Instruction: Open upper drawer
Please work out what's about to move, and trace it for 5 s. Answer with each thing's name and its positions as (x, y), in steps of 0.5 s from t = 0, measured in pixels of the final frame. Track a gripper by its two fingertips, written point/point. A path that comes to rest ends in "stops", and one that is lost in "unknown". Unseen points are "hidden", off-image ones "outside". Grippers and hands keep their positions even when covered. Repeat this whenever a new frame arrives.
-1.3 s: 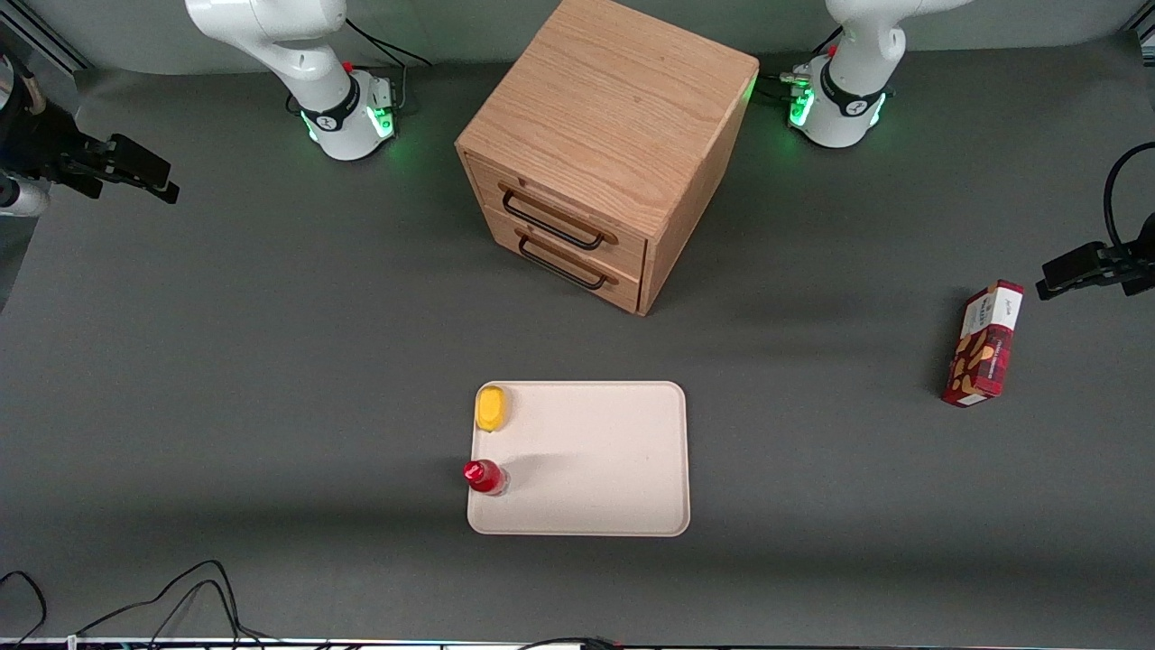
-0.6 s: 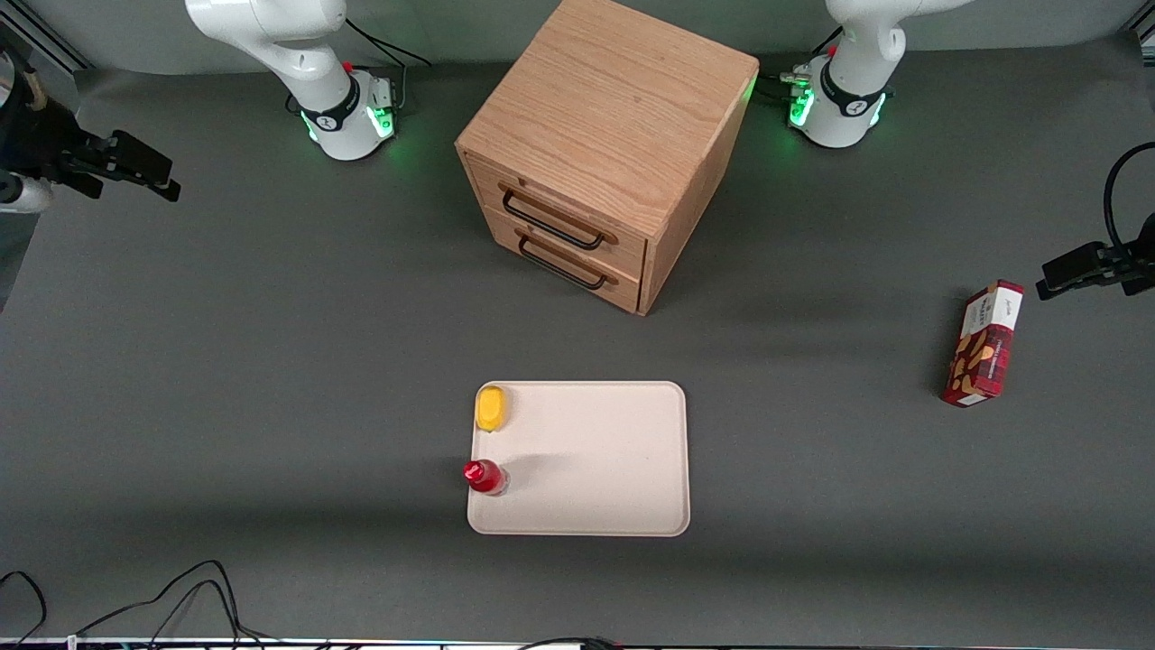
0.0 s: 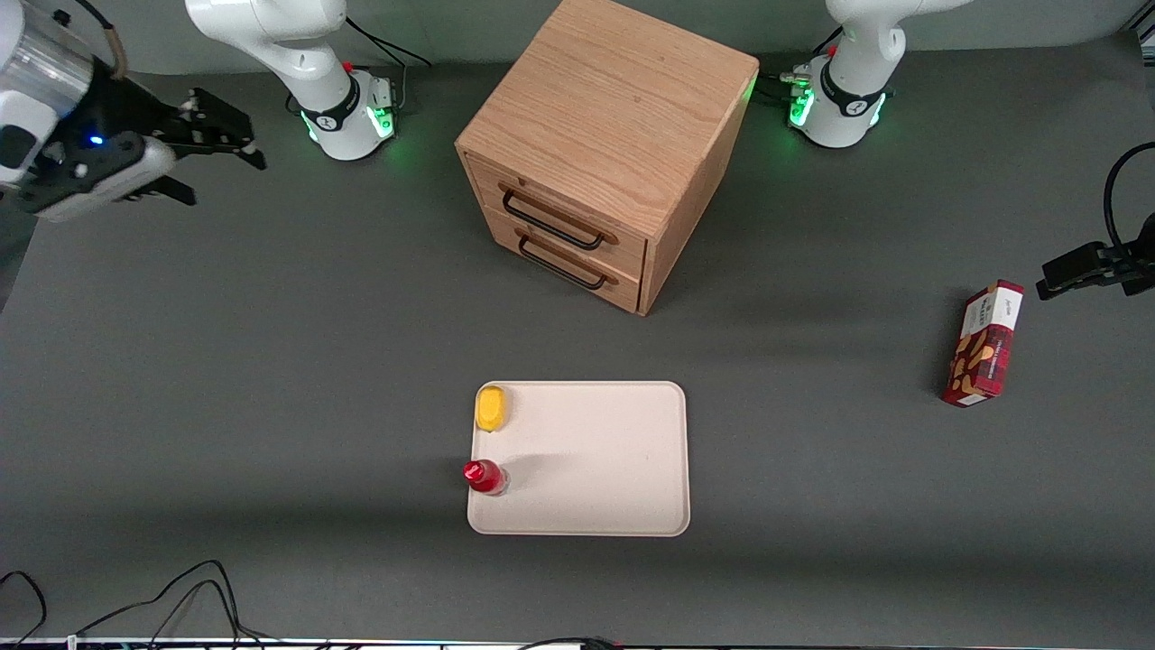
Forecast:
wooden upper drawer with black handle: (592, 159) (592, 159) (592, 159) (592, 159) (592, 159) (585, 171) (568, 200) (551, 229) (540, 247) (530, 262) (524, 272)
gripper: (201, 199)/(265, 165) (359, 233)/(393, 176) (490, 260)/(516, 207) (524, 266)/(549, 216) (528, 265)/(553, 217) (520, 278)/(546, 231) (497, 322)/(526, 277) (471, 346)/(501, 301) (463, 363)/(493, 320) (445, 379)/(475, 335) (440, 392)/(471, 347)

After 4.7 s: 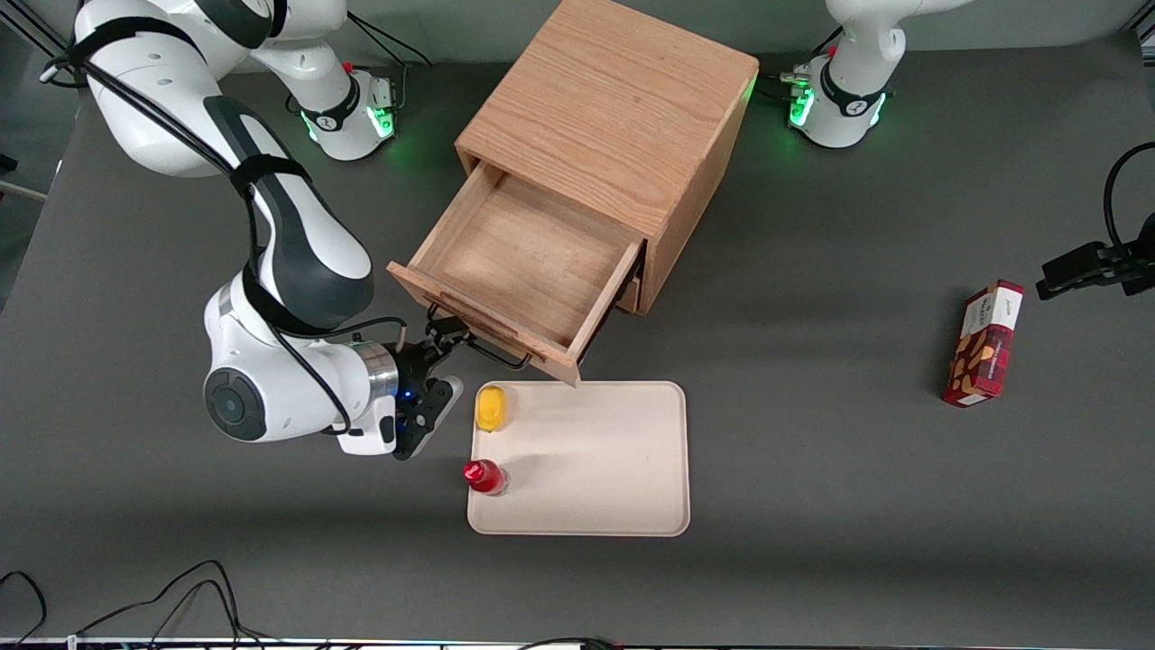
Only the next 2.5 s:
wooden upper drawer with black handle: (527, 267) (523, 274) (518, 281) stops
gripper: (442, 382)/(473, 338) (440, 396)/(470, 351) (429, 407)/(459, 361) (373, 392)/(411, 335) (198, 245)/(273, 201) (118, 156)/(193, 145)

